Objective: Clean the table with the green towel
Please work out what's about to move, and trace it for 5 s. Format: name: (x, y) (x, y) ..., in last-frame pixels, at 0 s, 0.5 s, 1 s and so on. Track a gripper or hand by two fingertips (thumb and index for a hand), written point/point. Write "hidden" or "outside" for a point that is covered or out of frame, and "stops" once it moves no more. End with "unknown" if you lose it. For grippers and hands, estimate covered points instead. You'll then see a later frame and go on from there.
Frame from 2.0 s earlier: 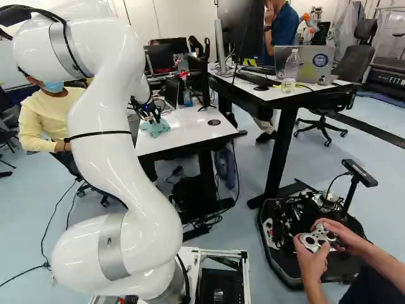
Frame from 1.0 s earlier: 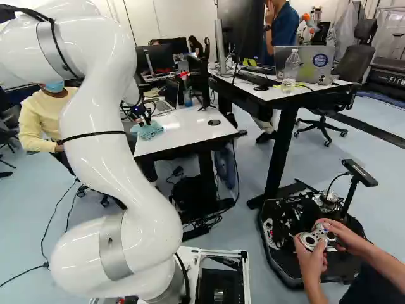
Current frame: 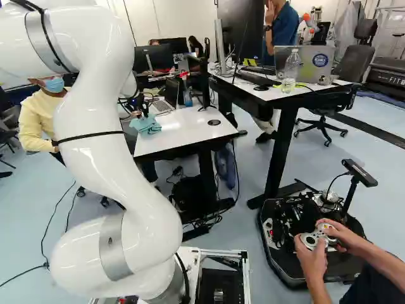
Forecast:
green towel: (146, 125) (143, 121) (139, 120) (136, 121) (135, 124) (135, 127) (138, 126) (143, 122) (146, 117) (147, 113) (146, 110)
robot's right gripper: (146, 119)/(150, 118) (144, 114)/(148, 113) (140, 112)/(144, 111) (137, 113)/(142, 112) (137, 117)/(142, 116) (137, 119)/(142, 119) (139, 118)/(143, 118) (144, 114)/(149, 113) (148, 110)/(152, 110) (148, 105)/(152, 105) (147, 102)/(151, 102)

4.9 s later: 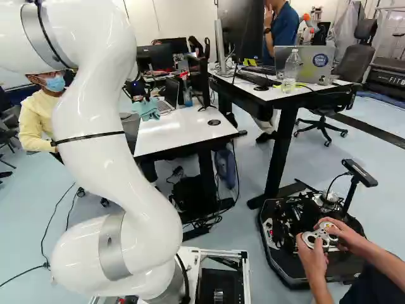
green towel: (146, 110) (144, 111) (144, 115) (145, 119) (146, 123) (146, 123) (146, 124) (147, 125) stops
robot's right gripper: (147, 103)/(151, 102) (145, 103)/(149, 102) (146, 107)/(150, 107) (146, 112)/(150, 111) (148, 116)/(151, 115) (148, 116)/(151, 116) (149, 119)/(152, 118) (149, 121)/(153, 121) (149, 124)/(153, 123) (148, 125)/(152, 124) (145, 124)/(149, 123)

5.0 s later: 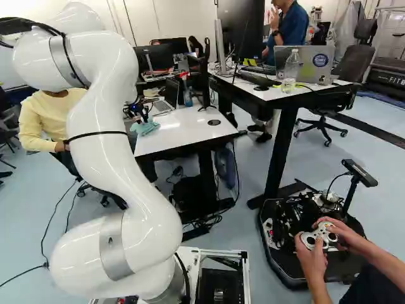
green towel: (145, 127) (146, 124) (150, 123) (154, 124) (153, 126) (148, 128) (145, 129) (148, 126) (153, 124) (157, 127) (153, 128)
hand on the left: (320, 237)/(299, 232) (324, 236)/(299, 234) (329, 240)/(300, 233) (330, 242)/(300, 232) (328, 243)/(300, 232) (324, 241)/(300, 232) (322, 239)/(299, 233) (327, 241)/(299, 233) (330, 244)/(300, 232) (330, 246)/(301, 232) (327, 243)/(300, 232)
robot's right gripper: (145, 124)/(149, 123) (147, 120)/(151, 120) (154, 119)/(158, 119) (160, 120)/(163, 120) (157, 124)/(160, 123) (149, 126)/(152, 126) (144, 125)/(148, 124) (150, 121)/(154, 121) (158, 121)/(162, 120) (162, 123)/(165, 123) (157, 127)/(160, 126)

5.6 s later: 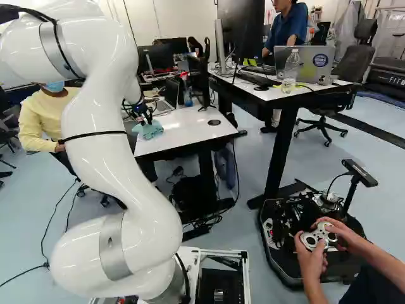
green towel: (148, 129) (148, 128) (146, 126) (142, 125) (139, 122) (136, 119) (138, 118) (143, 119) (148, 119) (159, 117) (171, 114)
robot's right gripper: (149, 126)/(153, 125) (150, 124)/(154, 123) (147, 121)/(150, 120) (143, 118)/(147, 118) (142, 116)/(146, 115) (137, 112)/(142, 111) (136, 109)/(141, 109) (141, 110)/(145, 110) (150, 111)/(155, 110) (162, 108)/(166, 108) (173, 106)/(178, 106)

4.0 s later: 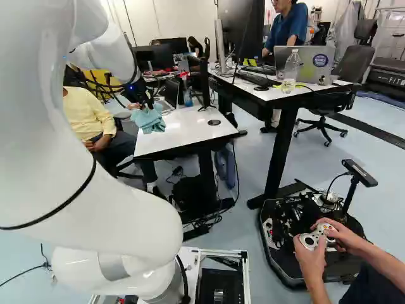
green towel: (148, 119) (159, 117) (171, 114) (182, 111) (191, 108) (195, 108) (197, 110) (197, 116) (198, 121) (198, 125) (198, 125)
hand on the left: (322, 237)/(297, 235) (321, 236)/(297, 235) (320, 235)/(297, 235) (320, 234)/(297, 236) (317, 235)/(298, 235) (317, 236)/(298, 235) (317, 237)/(299, 234) (311, 237)/(297, 234) (306, 236)/(295, 234) (298, 236)/(291, 234) (289, 238)/(283, 236)
robot's right gripper: (150, 111)/(155, 110) (162, 108)/(166, 108) (173, 106)/(178, 106) (184, 103)/(188, 103) (194, 100)/(198, 101) (197, 97)/(201, 97) (196, 97)/(203, 97) (187, 94)/(211, 95) (187, 95)/(211, 95) (187, 97)/(211, 97) (187, 101)/(210, 102)

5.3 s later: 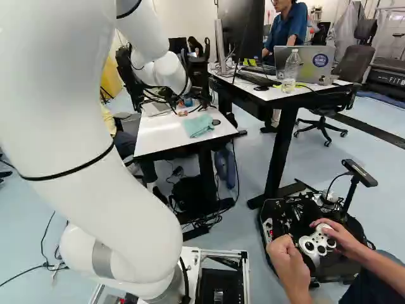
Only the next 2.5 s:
silver game controller: (317, 242) (315, 241) (308, 239) (313, 234) stops
hand on the left: (290, 241)/(285, 236) (283, 234)/(276, 235) (296, 245)/(281, 239) (300, 231)/(292, 231) stops
hand on the right: (323, 230)/(311, 225) (320, 231)/(308, 224) (311, 228)/(298, 224) (317, 226)/(304, 223) stops
robot's right gripper: (186, 105)/(210, 105) (184, 114)/(209, 114) (181, 124)/(207, 124) (178, 132)/(205, 132) (176, 137)/(203, 137) (175, 139)/(203, 139)

